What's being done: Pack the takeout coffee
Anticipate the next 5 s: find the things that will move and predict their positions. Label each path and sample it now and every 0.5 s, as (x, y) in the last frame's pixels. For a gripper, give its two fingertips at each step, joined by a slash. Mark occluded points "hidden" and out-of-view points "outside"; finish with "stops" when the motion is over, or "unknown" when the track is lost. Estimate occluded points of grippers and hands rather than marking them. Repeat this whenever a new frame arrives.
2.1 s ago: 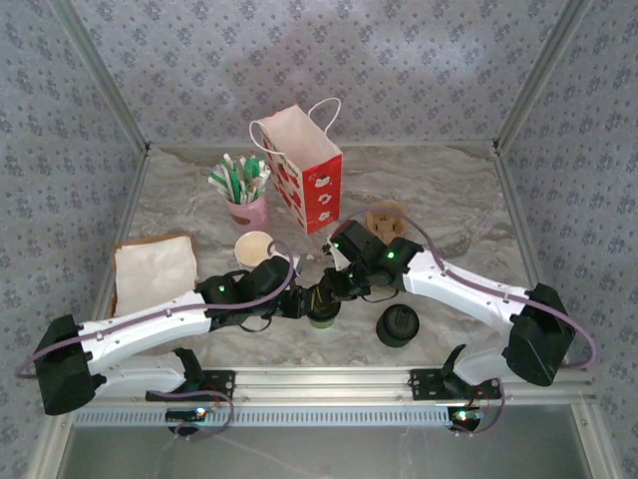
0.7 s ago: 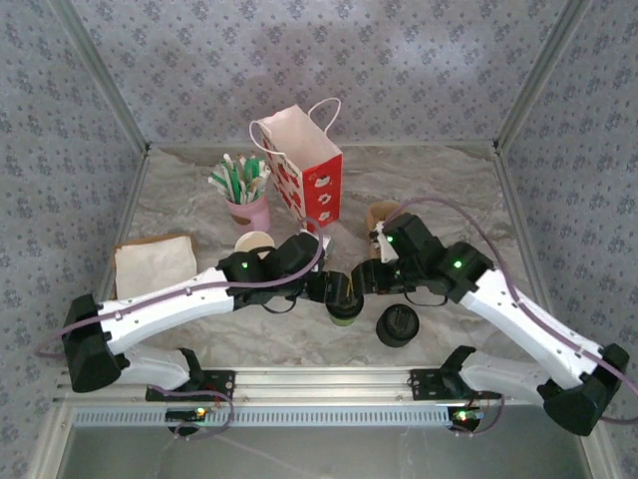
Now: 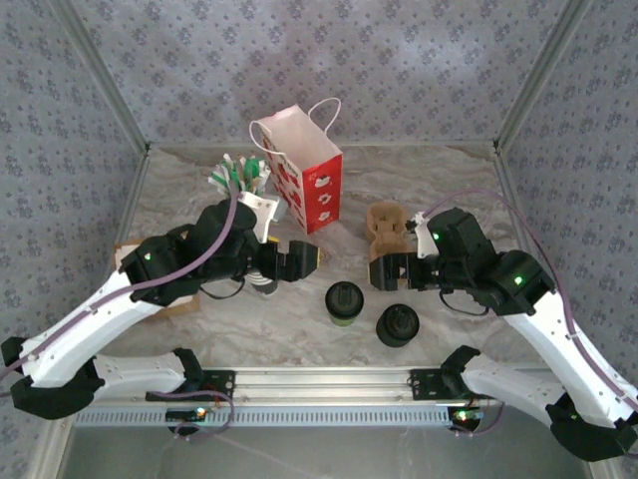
red and white paper bag: (303, 171) (303, 171) (303, 171) (303, 171) (301, 171) (303, 179) (310, 194) (313, 208) stops
robot's left gripper: (280, 244)/(316, 252) (251, 229)/(290, 228) (263, 186)/(299, 174) (276, 154)/(296, 140) (282, 169)/(293, 162) (289, 169)/(289, 169) (298, 187)/(298, 187) (291, 205)/(291, 205) (273, 204)/(305, 198) (234, 220)/(273, 216) (232, 238)/(269, 237)
robot's right gripper: (372, 272)/(407, 269) (390, 259)/(427, 270) (392, 229)/(423, 246) (394, 228)/(419, 243) (389, 228)/(412, 242) (388, 227)/(410, 242) (389, 224)/(411, 239) (387, 229)/(413, 242) (380, 230)/(413, 237) (388, 219)/(423, 228) (384, 217)/(408, 224)

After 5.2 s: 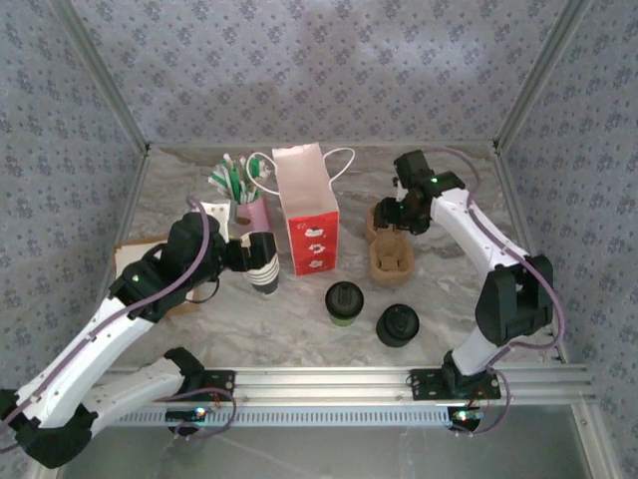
brown pulp cup carrier: (389, 241) (389, 241) (389, 241) (389, 241) (389, 238) (391, 227) (394, 216) (392, 199) (379, 175) (353, 155) (331, 148)
robot's left gripper: (234, 239)/(270, 238) (233, 238)/(269, 237) (233, 239)/(269, 237) (233, 240)/(269, 238) (233, 240)/(270, 239) (234, 239)/(270, 238) (230, 224)/(268, 222) (244, 148)/(283, 144) (257, 106)/(287, 94) (284, 126)/(296, 117) (309, 139)/(320, 133)
robot's right gripper: (381, 223)/(404, 226) (380, 232)/(401, 232) (380, 235)/(399, 235) (381, 237)/(396, 237) (383, 237)/(393, 237) (384, 235)/(394, 235) (387, 223)/(397, 223) (388, 199)/(399, 199) (379, 174)/(389, 176) (353, 152)/(362, 155) (329, 144)/(335, 148)

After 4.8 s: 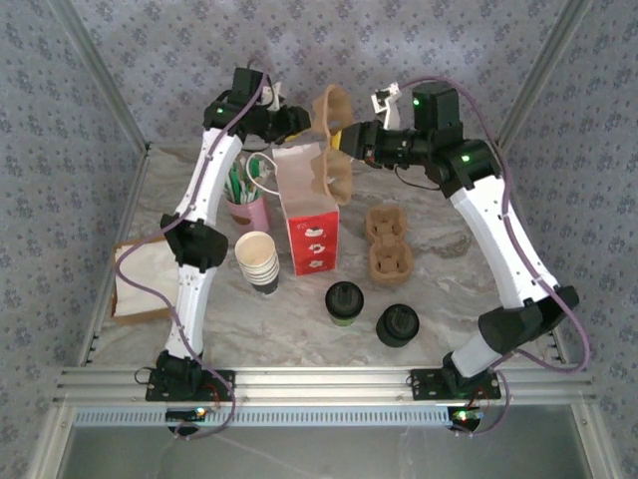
red and white paper bag: (309, 210) (312, 217) (315, 225) (315, 225) (315, 225) (315, 226) (312, 231) (312, 231) (314, 236) stops
brown pulp cup carrier: (332, 146) (329, 151) (327, 157) (322, 166) (316, 176) (312, 184) (312, 186) (314, 191) (310, 199) (311, 209) (312, 215)
robot's left gripper: (299, 133)/(310, 126) (320, 145)/(330, 140) (308, 129)/(325, 117) (258, 106)/(283, 88) (223, 154)/(250, 138) (239, 183)/(261, 172) (244, 182)/(264, 174) (245, 192)/(264, 184) (250, 196)/(260, 192) (256, 197)/(256, 196) (256, 196)/(256, 196)
robot's right gripper: (334, 143)/(341, 147) (327, 147)/(334, 151) (328, 156)/(334, 160) (314, 162)/(321, 166) (309, 171)/(316, 174) (309, 183)/(316, 186) (308, 183)/(315, 185) (310, 190)/(317, 191) (307, 197)/(314, 197) (309, 210)/(316, 210) (309, 217)/(315, 216)

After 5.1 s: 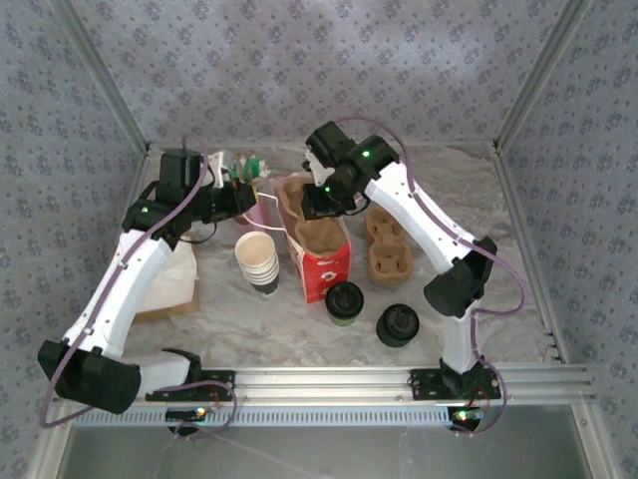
red and white paper bag: (315, 238) (316, 238) (317, 238) (317, 238) (318, 238) (318, 238) (317, 237) (317, 236) (319, 228) (325, 226) (326, 226)
brown pulp cup carrier: (312, 216) (314, 213) (315, 218) (317, 223) (318, 229) (319, 233) (319, 235) (319, 237) (320, 237) (325, 241) (326, 242)
robot's left gripper: (256, 196)/(256, 196) (256, 196)/(256, 196) (256, 197)/(256, 196) (258, 195)/(258, 195) (258, 195)/(258, 195) (257, 195)/(258, 195) (257, 195)/(257, 194) (257, 191)/(259, 190) (257, 181)/(262, 179) (245, 172)/(268, 163) (240, 178)/(273, 172)
robot's right gripper: (309, 217)/(315, 216) (312, 214)/(319, 213) (313, 219)/(320, 217) (313, 228)/(319, 226) (314, 235)/(320, 232) (313, 242)/(319, 240) (312, 249)/(322, 245) (310, 247)/(327, 241) (301, 227)/(329, 220) (299, 207)/(337, 197) (316, 204)/(355, 193)

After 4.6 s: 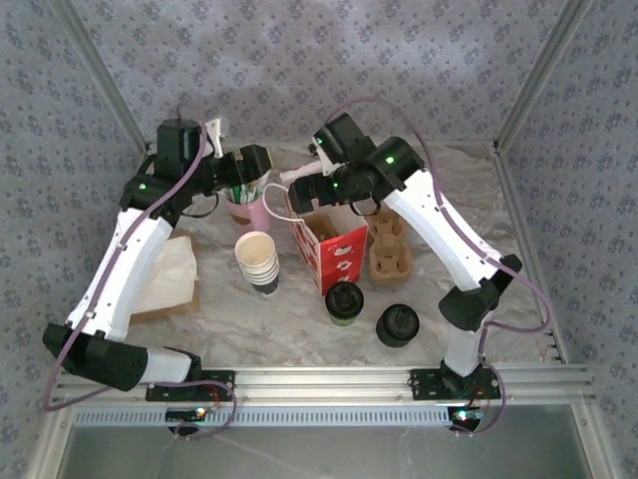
red and white paper bag: (326, 226) (326, 226) (326, 226) (326, 226) (323, 224) (315, 225) (318, 218) (321, 212) stops
brown pulp cup carrier: (326, 242) (326, 242) (326, 242) (326, 242) (323, 242) (317, 242) (319, 236) (321, 231) stops
robot's left gripper: (241, 169)/(268, 159) (242, 187)/(275, 185) (258, 249)/(291, 257) (288, 261)/(311, 267) (311, 273)/(323, 276) (301, 261)/(312, 262) (303, 250)/(314, 249) (302, 248)/(319, 248) (276, 254)/(302, 255) (260, 261)/(292, 266) (257, 267)/(288, 273)
robot's right gripper: (299, 202)/(338, 193) (329, 211)/(368, 200) (365, 256)/(395, 246) (379, 240)/(389, 240) (363, 244)/(373, 244) (351, 244)/(362, 244) (364, 240)/(381, 242) (378, 248)/(410, 256) (387, 240)/(413, 255) (357, 268)/(392, 271) (342, 280)/(379, 275)

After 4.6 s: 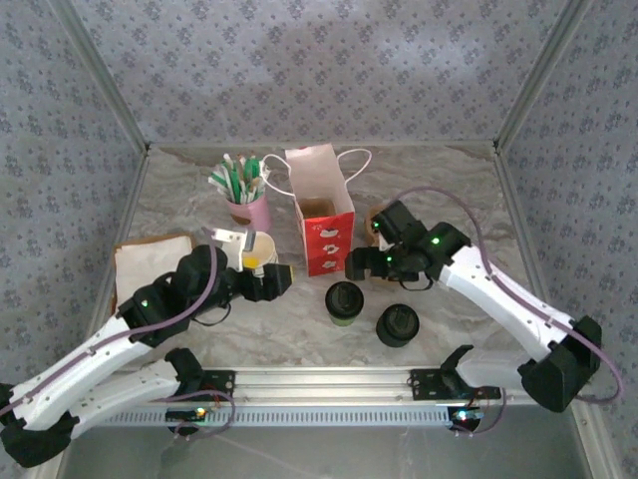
green coffee cup with black lid: (344, 302) (344, 302) (344, 302) (344, 302) (344, 302) (344, 302) (344, 302) (344, 302) (344, 302) (348, 302) (359, 296)
robot's left gripper: (259, 262)/(290, 268) (256, 267)/(287, 272) (253, 266)/(285, 272) (251, 267)/(283, 272) (250, 267)/(282, 271) (250, 267)/(282, 271) (250, 266)/(282, 271) (250, 266)/(282, 271) (250, 266)/(282, 271) (249, 262)/(282, 268) (258, 184)/(298, 190)
robot's right gripper: (353, 271)/(389, 272) (339, 282)/(377, 277) (328, 294)/(363, 288) (326, 297)/(360, 292) (329, 299)/(364, 295) (329, 297)/(363, 295) (327, 292)/(362, 294) (329, 293)/(362, 294) (330, 293)/(361, 295) (333, 294)/(360, 294) (349, 289)/(376, 288)

